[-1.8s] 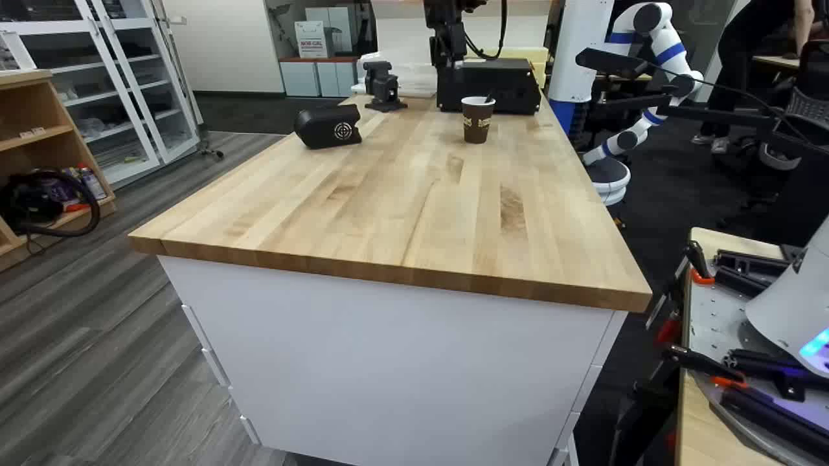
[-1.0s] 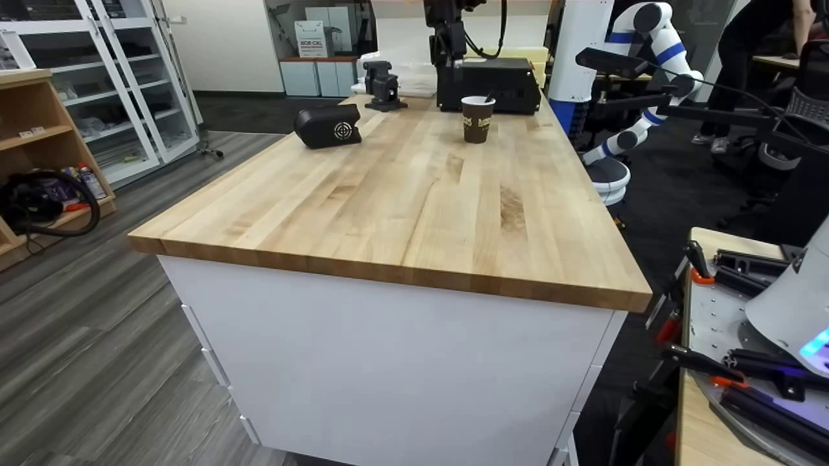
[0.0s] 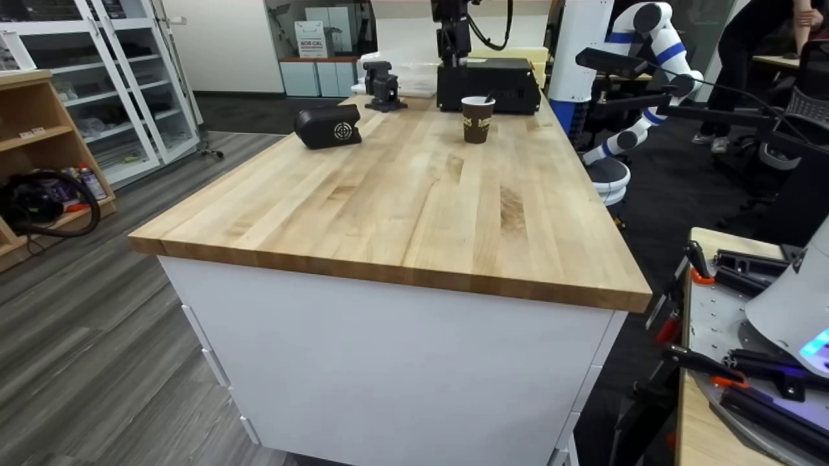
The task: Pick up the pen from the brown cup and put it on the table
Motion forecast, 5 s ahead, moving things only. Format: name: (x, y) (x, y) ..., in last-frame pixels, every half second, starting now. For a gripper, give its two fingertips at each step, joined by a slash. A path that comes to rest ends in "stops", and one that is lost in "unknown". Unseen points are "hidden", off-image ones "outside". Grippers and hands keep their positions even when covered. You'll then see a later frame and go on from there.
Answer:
black robot gripper: (462, 73)/(447, 69) (476, 48)/(466, 41) (482, 47)/(475, 39) (485, 57)/(479, 49) (488, 67)/(483, 59) (490, 82)/(486, 73) (489, 95)/(486, 86) (487, 99)/(484, 90) (490, 97)/(487, 89) (494, 95)/(491, 87) (497, 94)/(493, 87)

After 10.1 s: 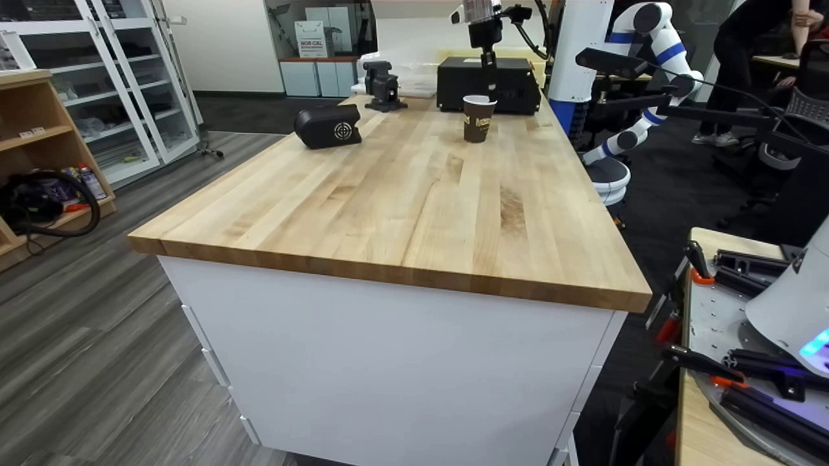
grey marker pen with black cap: (484, 110) (484, 103) (484, 94) (487, 82) (473, 60) (435, 50) (411, 65) (412, 88) (398, 117) (380, 144) (374, 172)
black robot gripper: (492, 101)/(492, 97) (497, 86)/(496, 82) (498, 76)/(497, 72) (503, 63)/(502, 59) (490, 43)/(488, 39) (453, 37)/(451, 33) (430, 53)/(429, 49) (429, 75)/(428, 71) (414, 104)/(412, 100) (395, 128)/(393, 124) (380, 137)/(374, 131)

